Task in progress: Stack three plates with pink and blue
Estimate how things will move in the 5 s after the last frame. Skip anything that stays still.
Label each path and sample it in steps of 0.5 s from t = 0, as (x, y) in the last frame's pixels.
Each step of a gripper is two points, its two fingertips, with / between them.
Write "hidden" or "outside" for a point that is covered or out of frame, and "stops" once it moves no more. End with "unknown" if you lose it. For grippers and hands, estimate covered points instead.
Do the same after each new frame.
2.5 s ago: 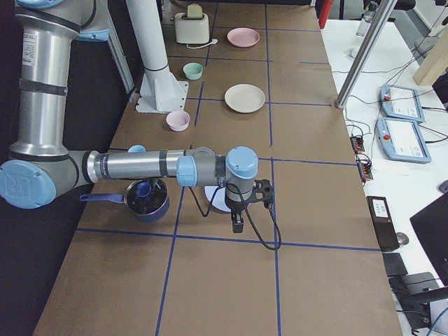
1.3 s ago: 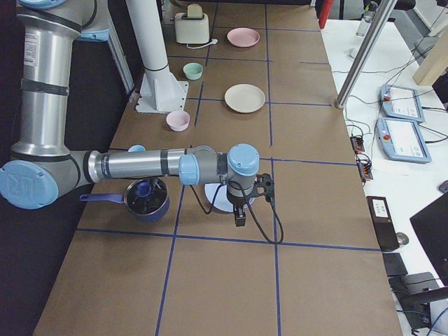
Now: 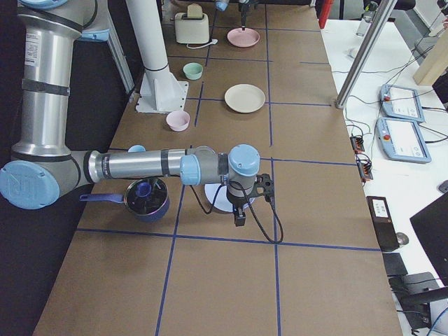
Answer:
pink plate: (243, 37) (242, 37) (244, 40) (251, 50) (253, 64) (248, 84) (246, 93) (245, 97) stops
robot's left gripper: (244, 26)/(243, 31) (243, 30)/(242, 33) (241, 33)/(241, 33) (249, 35)/(249, 35) (251, 59)/(252, 59) (245, 77)/(245, 77) (240, 82)/(241, 84) (246, 65)/(247, 70) (249, 26)/(246, 32) outside/(243, 1) outside

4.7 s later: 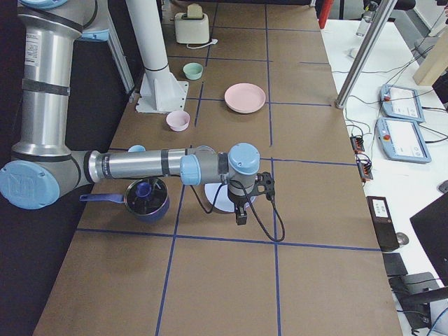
blue plate: (231, 188) (231, 188) (231, 188) (233, 183) (242, 159) (251, 135) (248, 118) (245, 102) (244, 94) stops
robot's right gripper: (235, 197)/(239, 220) (236, 191)/(236, 213) (234, 197)/(233, 217) (232, 204)/(231, 214) (231, 199)/(231, 200) (249, 156)/(249, 157) (249, 120)/(249, 121) (240, 106)/(240, 106) (238, 106)/(238, 107) (240, 106)/(240, 106) (245, 104)/(243, 113)

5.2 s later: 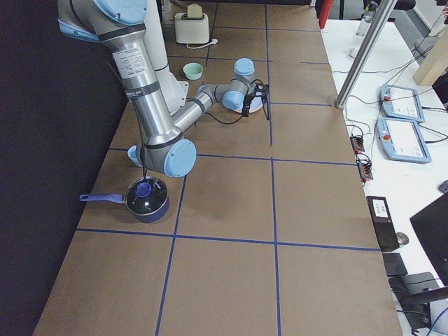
robot's right gripper: (250, 105)/(248, 116) (270, 130)/(273, 147) (263, 185)/(271, 206) (234, 217)/(238, 242) stops

